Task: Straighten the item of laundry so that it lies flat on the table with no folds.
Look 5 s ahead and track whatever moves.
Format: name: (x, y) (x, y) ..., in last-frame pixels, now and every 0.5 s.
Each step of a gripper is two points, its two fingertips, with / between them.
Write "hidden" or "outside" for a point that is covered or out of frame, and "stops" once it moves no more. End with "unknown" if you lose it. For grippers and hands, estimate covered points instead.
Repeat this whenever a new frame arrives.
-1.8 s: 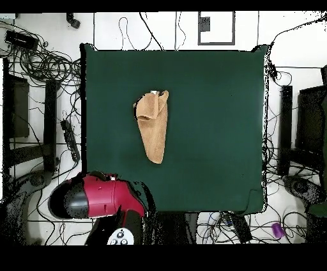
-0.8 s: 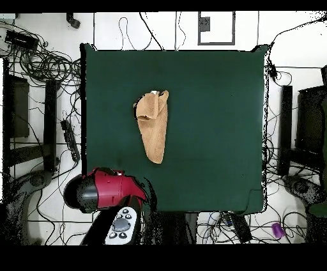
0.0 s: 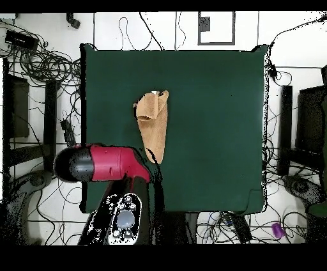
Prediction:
gripper: (107, 149)/(118, 151) (121, 117)/(132, 120) (132, 99)/(142, 102) (142, 100)/(152, 103) (149, 102)/(158, 105) (148, 105)/(158, 107) (146, 106)/(156, 108) (146, 105)/(156, 107) (151, 105)/(151, 105) stops

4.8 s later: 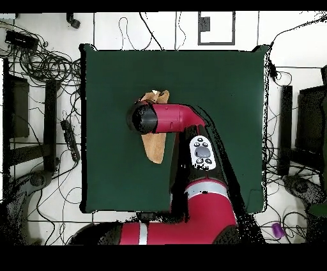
tan towel: (153, 123) (153, 124) (153, 125) (153, 126) (159, 127) (164, 128) (164, 128) (163, 129) (162, 130) stops
gripper: (152, 105)/(152, 105) (152, 105)/(152, 105) (149, 108)/(149, 108) (150, 112)/(150, 112) (164, 112)/(164, 112) (174, 112)/(174, 112) (171, 114)/(171, 114) (164, 117)/(164, 117) (165, 122)/(165, 122) (167, 127)/(167, 127) (168, 130)/(168, 130)

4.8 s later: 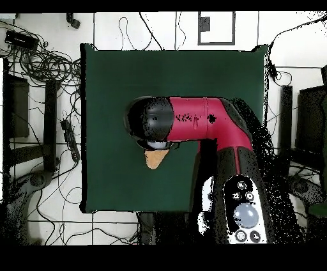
tan towel: (161, 131) (161, 132) (159, 132) (155, 132) (152, 132) (145, 132) (134, 132) (126, 134) (131, 137) (148, 141) (164, 144)
gripper: (167, 129)/(167, 129) (167, 130)/(167, 130) (159, 131)/(159, 131) (152, 131)/(152, 131) (144, 137)/(144, 137) (132, 141)/(132, 141) (119, 145)/(119, 145) (111, 147)/(111, 147) (112, 148)/(112, 148) (132, 155)/(132, 155) (154, 152)/(154, 152)

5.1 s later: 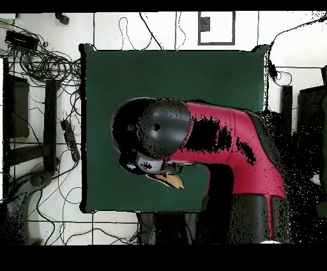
tan towel: (167, 144) (161, 142) (159, 135) (160, 130) (163, 126) (164, 124) (165, 122) (166, 121) (167, 120) (169, 119) (173, 121)
gripper: (154, 152)/(154, 152) (149, 152)/(149, 152) (151, 143)/(151, 143) (168, 130)/(168, 130) (176, 129)/(176, 129) (179, 129)/(179, 129) (185, 121)/(185, 121) (192, 114)/(192, 114) (195, 109)/(195, 109) (196, 106)/(196, 106) (204, 110)/(204, 110)

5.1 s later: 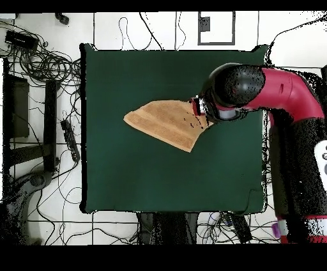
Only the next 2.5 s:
tan towel: (174, 121) (184, 124) (185, 126) (183, 124) stops
gripper: (204, 111)/(204, 111) (212, 122)/(212, 122) (210, 129)/(210, 129) (199, 128)/(199, 128) (189, 131)/(189, 131) (187, 133)/(187, 133)

